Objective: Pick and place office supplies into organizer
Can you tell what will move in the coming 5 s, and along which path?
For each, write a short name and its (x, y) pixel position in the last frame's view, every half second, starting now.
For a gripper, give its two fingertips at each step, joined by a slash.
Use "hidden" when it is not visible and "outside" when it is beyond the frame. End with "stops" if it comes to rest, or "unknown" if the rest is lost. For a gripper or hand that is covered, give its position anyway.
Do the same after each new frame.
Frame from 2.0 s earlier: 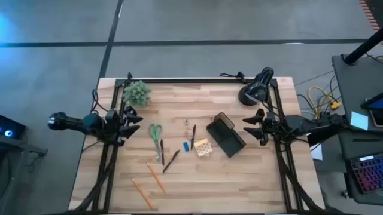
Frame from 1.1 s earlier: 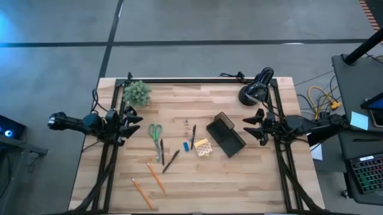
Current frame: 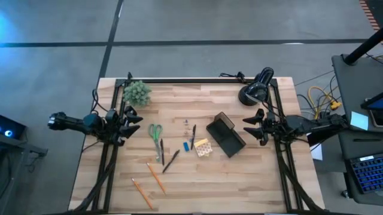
robot's left gripper: (146, 121)/(143, 128) (146, 121)/(143, 128) (146, 121)/(143, 128) (129, 108)/(124, 114) (125, 101)/(122, 107) (125, 101)/(121, 106) (135, 102)/(132, 108) (167, 116)/(168, 122) (174, 123)/(175, 129) stops
robot's right gripper: (243, 128)/(242, 121) (243, 127)/(243, 120) (246, 123)/(244, 118) (261, 113)/(256, 108) (258, 112)/(252, 108) (256, 107)/(250, 102) (241, 111)/(239, 107) (235, 118)/(237, 114) (234, 141)/(236, 137) (233, 148)/(232, 142) (230, 131)/(231, 120)

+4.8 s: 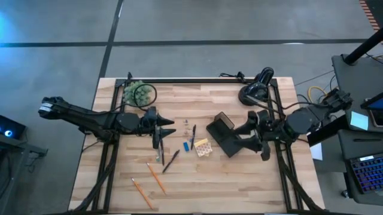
robot's left gripper: (174, 122)/(176, 129) (174, 122)/(176, 129) (172, 121)/(174, 127) (179, 127)/(180, 134) (192, 140)/(191, 147) (194, 146)/(194, 150) (197, 147)/(197, 149) (197, 147)/(197, 148) (198, 150)/(199, 152) (198, 145)/(199, 146) (196, 146)/(196, 147)
robot's right gripper: (233, 142)/(231, 133) (222, 126)/(224, 117) (216, 103)/(221, 96) (224, 126)/(228, 117) (224, 141)/(228, 133) (234, 146)/(241, 141) (238, 148)/(245, 146) (245, 147)/(253, 146) (251, 148)/(259, 147) (242, 154)/(249, 151) (223, 164)/(230, 161)

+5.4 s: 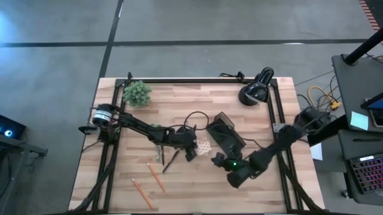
yellow patterned sticky note pad: (202, 147) (203, 155) (206, 161) (208, 164) (210, 163) (211, 160) (218, 151) (226, 146) (233, 142) (232, 140) (229, 143)
robot's left gripper: (195, 148)/(196, 149) (197, 156)/(198, 157) (198, 161)/(199, 163) (202, 166)/(203, 168) (202, 167)/(203, 168) (203, 167)/(203, 169) (200, 151)/(201, 153) (193, 149)/(193, 150) (190, 143)/(190, 145) (189, 144)/(190, 146) (189, 148)/(190, 149)
robot's right gripper: (212, 160)/(217, 162) (208, 161)/(214, 163) (211, 165)/(218, 167) (210, 163)/(217, 165) (212, 161)/(215, 162) (212, 158)/(213, 158) (220, 147)/(220, 147) (231, 144)/(231, 143) (237, 139)/(237, 139) (234, 140)/(235, 139) (228, 147)/(229, 146)

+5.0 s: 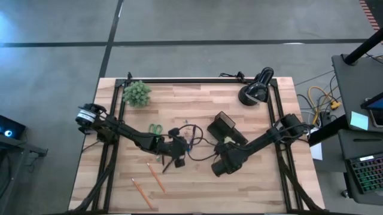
yellow patterned sticky note pad: (229, 143) (229, 144) (229, 144) (229, 144) hidden hidden hidden (231, 138) (236, 133) (239, 130) (239, 130)
black desk organizer: (227, 133) (227, 133) (227, 133) (227, 133) (227, 133) (227, 133) (227, 133) (227, 132) (229, 128) stops
robot's left gripper: (189, 148)/(190, 149) (190, 150)/(190, 152) (192, 150)/(192, 151) (192, 143)/(193, 144) (190, 144)/(191, 145) (180, 140)/(181, 141) (178, 135)/(179, 136) (178, 134)/(179, 135) (178, 134)/(179, 135) (182, 139)/(183, 141) (183, 135)/(184, 137)
robot's right gripper: (228, 147)/(229, 146) (227, 151)/(231, 147) (230, 151)/(237, 146) (241, 144)/(247, 141) (234, 150)/(236, 146) (220, 159)/(220, 159) (224, 154)/(224, 154) (224, 154)/(224, 154) (225, 142)/(225, 142) (211, 135)/(211, 135) (205, 129)/(205, 129)

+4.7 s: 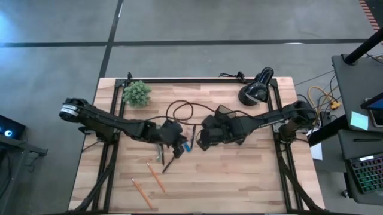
yellow patterned sticky note pad: (239, 130) (239, 130) (239, 130) (239, 130) (239, 130) (239, 132) (237, 136) (235, 139) stops
black desk organizer: (230, 125) (230, 125) (230, 125) (230, 125) (229, 125) (228, 128) (227, 134) (225, 139) (223, 141) stops
robot's left gripper: (187, 138)/(188, 140) (182, 135)/(182, 136) (182, 139)/(183, 140) (181, 139)/(182, 141) (181, 139)/(182, 140) (180, 140)/(180, 141) (181, 139)/(181, 141) (180, 140)/(181, 141) (181, 139)/(181, 141) (181, 144)/(181, 146) (178, 149)/(179, 150)
robot's right gripper: (206, 131)/(206, 131) (205, 129)/(205, 129) (218, 118)/(218, 118) (217, 113)/(217, 113) (221, 114)/(221, 114) (219, 117)/(219, 117) (217, 126)/(217, 126) (209, 136)/(209, 136) (213, 128)/(213, 128) (216, 167)/(221, 162) (208, 178)/(214, 174)

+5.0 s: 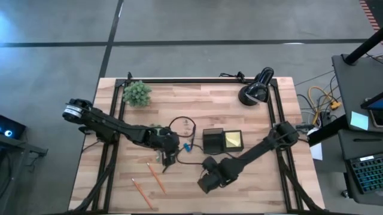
robot's left gripper: (178, 149)/(179, 150) (171, 148)/(171, 150) (172, 146)/(172, 148) (174, 144)/(174, 145) (174, 142)/(174, 144) (173, 142)/(174, 143) (173, 141)/(173, 143) (173, 141)/(173, 143) (174, 142)/(174, 143) (173, 143)/(174, 144) (174, 146)/(175, 148)
robot's right gripper: (208, 178)/(214, 174) (206, 161)/(212, 158) (207, 155)/(212, 151) (211, 162)/(212, 155) (209, 161)/(209, 154) (210, 161)/(210, 156) (209, 159)/(209, 157) (210, 154)/(210, 152) (210, 143)/(212, 142) (209, 139)/(212, 138) (206, 145)/(211, 140)

